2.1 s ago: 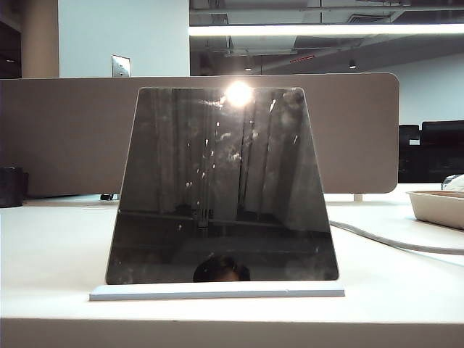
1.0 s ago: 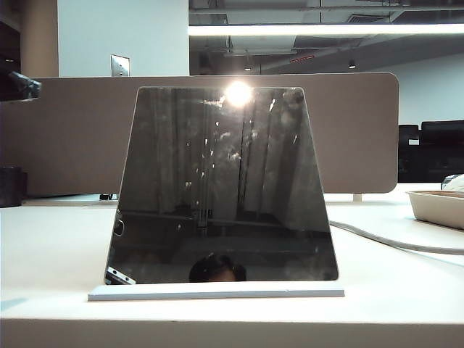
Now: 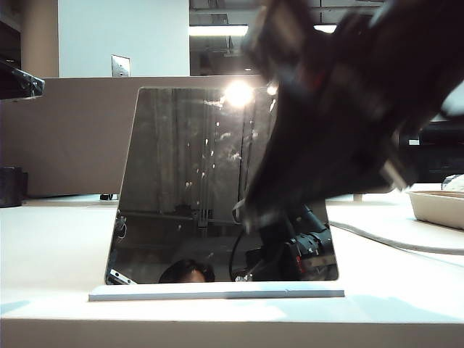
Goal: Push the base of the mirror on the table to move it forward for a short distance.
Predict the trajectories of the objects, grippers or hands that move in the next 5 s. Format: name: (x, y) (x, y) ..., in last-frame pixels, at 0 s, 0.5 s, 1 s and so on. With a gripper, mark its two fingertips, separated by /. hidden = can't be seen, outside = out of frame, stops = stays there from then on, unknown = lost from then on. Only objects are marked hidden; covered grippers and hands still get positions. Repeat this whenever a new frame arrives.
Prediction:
tabletop mirror with pale base: (220, 196) (220, 196) (220, 196) (218, 195) (213, 192) (203, 186) (197, 182) (196, 179) (206, 177) stops
robot's left gripper: (24, 82)/(24, 82) (24, 82)/(24, 82) (24, 82)/(24, 82) (24, 82)/(24, 82) (23, 82)/(23, 82) (23, 82)/(23, 82) (23, 83)/(23, 83) (16, 86)/(16, 86) (6, 90)/(6, 90) stops
robot's right gripper: (243, 217)/(243, 217) (211, 262)/(211, 262) (238, 283)/(238, 283) (243, 297)/(243, 297) (233, 288)/(233, 288) (217, 270)/(217, 270) (207, 258)/(207, 258) (203, 248)/(203, 248) (215, 239)/(215, 239) (215, 235)/(215, 235) (215, 232)/(215, 232)

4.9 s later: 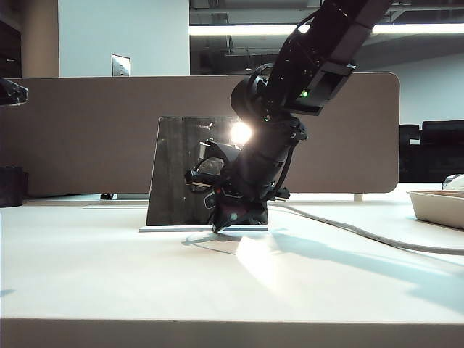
robot's left gripper: (6, 90)/(6, 90) (6, 90)/(6, 90) outside outside outside stops
robot's right gripper: (214, 232)/(214, 232) (217, 231)/(217, 231) (222, 179)/(222, 179) (232, 38)/(232, 38) outside outside outside outside outside outside outside

